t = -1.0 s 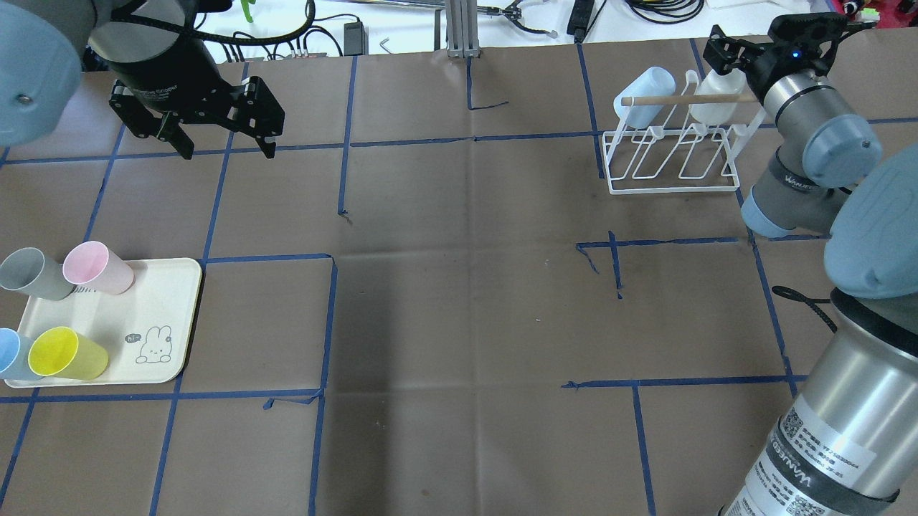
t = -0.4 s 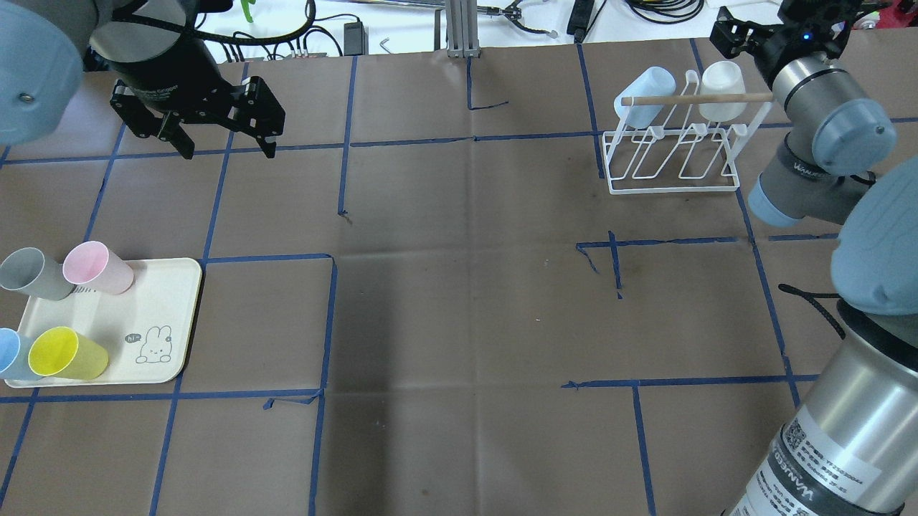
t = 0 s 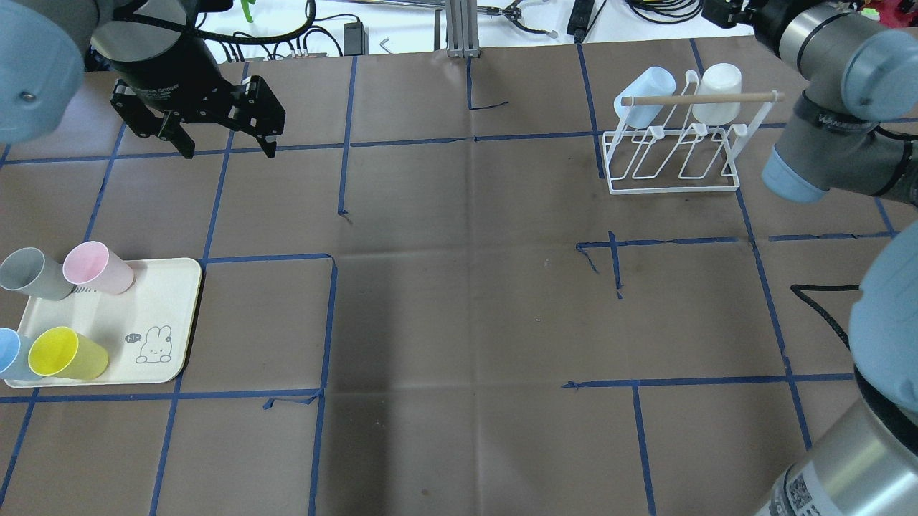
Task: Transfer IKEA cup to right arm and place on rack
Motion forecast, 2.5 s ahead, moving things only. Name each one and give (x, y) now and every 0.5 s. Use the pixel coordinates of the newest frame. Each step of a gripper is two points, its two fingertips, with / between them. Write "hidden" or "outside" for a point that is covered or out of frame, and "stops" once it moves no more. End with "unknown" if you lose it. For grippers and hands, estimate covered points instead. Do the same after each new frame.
robot's right gripper: outside (689, 22)/(748, 25) (652, 94)/(717, 96) (646, 163)/(720, 167) (624, 182)/(699, 187) (626, 182)/(702, 185)

